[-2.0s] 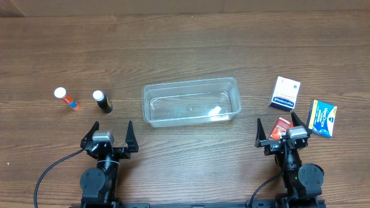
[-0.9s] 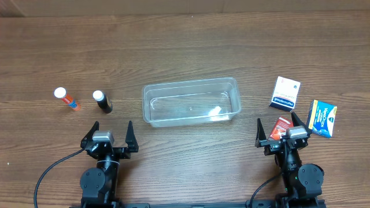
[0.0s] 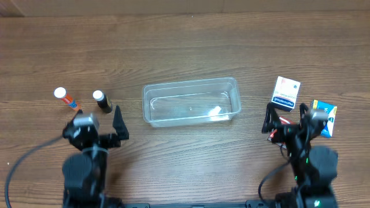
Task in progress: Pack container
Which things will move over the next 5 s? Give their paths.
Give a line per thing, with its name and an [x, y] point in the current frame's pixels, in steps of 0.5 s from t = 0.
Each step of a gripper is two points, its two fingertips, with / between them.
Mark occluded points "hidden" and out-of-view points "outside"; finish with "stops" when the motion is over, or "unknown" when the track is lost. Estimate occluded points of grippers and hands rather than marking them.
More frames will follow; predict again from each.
dark bottle with white cap: [102, 102] hidden hidden [102, 102] [102, 102] [117, 100] [154, 97] [154, 96] [151, 98] stops
robot's left gripper: [83, 111]/[117, 107] [98, 104]/[130, 102] [81, 96]/[110, 85] [96, 103]/[112, 97] [96, 98]/[105, 95] [99, 92]/[106, 90] [157, 87]/[165, 86] [152, 89]/[159, 88] [140, 85]/[164, 83] [40, 102]/[68, 82] [63, 106]/[79, 96]
robot's right gripper: [269, 104]/[300, 105] [259, 89]/[289, 95] [272, 94]/[302, 104] stops

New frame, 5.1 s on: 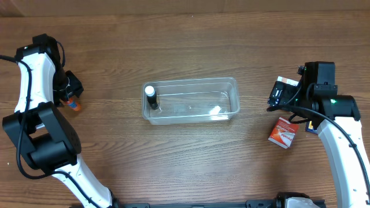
orange tube with white cap: [67, 99] [71, 98] hidden hidden hidden hidden [152, 106] stops
white and navy plaster box: [285, 94] [285, 94] [285, 94] [285, 94] [285, 94] [285, 94] [285, 94] [285, 94] [285, 94] [275, 90] [235, 82]
robot's left gripper: [65, 105]/[78, 97] [71, 101]/[77, 98] [148, 108]/[155, 108] [151, 109]/[157, 109] [144, 109]/[163, 108] [131, 75]/[163, 73] [81, 78]/[111, 65] stops
robot's right gripper: [272, 94]/[301, 104] [272, 94]/[301, 104] [272, 94]/[301, 104] [272, 94]/[301, 104] [272, 94]/[301, 104] [272, 96]/[302, 106] [287, 74]/[316, 84] [276, 87]/[302, 95] [275, 92]/[297, 98] [274, 83]/[293, 87] [217, 86]/[238, 85]

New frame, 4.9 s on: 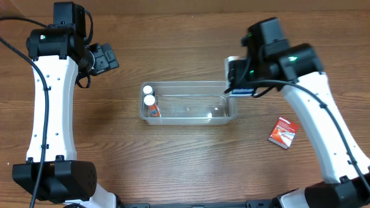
white and navy plaster box: [239, 76] [221, 99] [219, 99] [216, 102] stops
blue and yellow VapoDrops box: hidden [321, 118] [321, 118] [321, 118] [321, 118] [321, 118] [321, 118] [321, 118] [321, 118] [321, 118] [318, 101]
robot's right gripper: [229, 78]/[250, 78] [211, 98]/[230, 97] [209, 97]/[230, 96] [207, 96]/[234, 94] [323, 61]/[353, 82] [320, 106]/[348, 128] [318, 105]/[348, 118] [317, 109]/[345, 120] [311, 110]/[338, 120] [308, 114]/[333, 124] [313, 111]/[331, 119]

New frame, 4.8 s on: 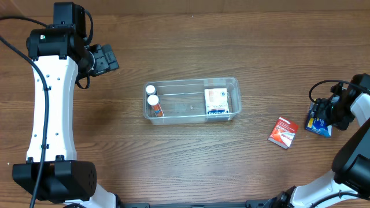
blue and yellow VapoDrops box: [320, 118] [316, 75] [239, 88] [194, 99] [193, 104] stops
red medicine box: [283, 133] [283, 133] hidden hidden [283, 133] [283, 133] [283, 133] [283, 133] [283, 130] [257, 110] [221, 88]
robot's right gripper: [311, 115]/[330, 122] [302, 71]/[323, 76] [198, 75]/[219, 76] [184, 97]/[203, 98] [186, 98]/[212, 98] [281, 76]/[310, 94] [278, 115]/[303, 130] [272, 125]/[296, 139] [276, 127]/[292, 135] [258, 75]/[276, 80] [211, 85]/[229, 83]

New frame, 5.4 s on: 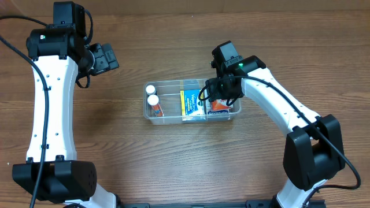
robot's left gripper: [81, 76]/[112, 64] [81, 78]/[112, 66] [85, 77]/[118, 68] [91, 125]/[125, 116] [97, 137]/[129, 129] [100, 138]/[132, 131] [101, 139]/[132, 131] [101, 139]/[132, 131] [101, 139]/[132, 131] [99, 131]/[130, 124] [101, 126]/[131, 121]
robot's right gripper: [210, 96]/[227, 93] [221, 62]/[251, 61] [279, 56]/[309, 67] [283, 104]/[315, 114] [279, 109]/[311, 119] [270, 113]/[300, 119] [260, 121]/[290, 117] [266, 118]/[295, 119] stops

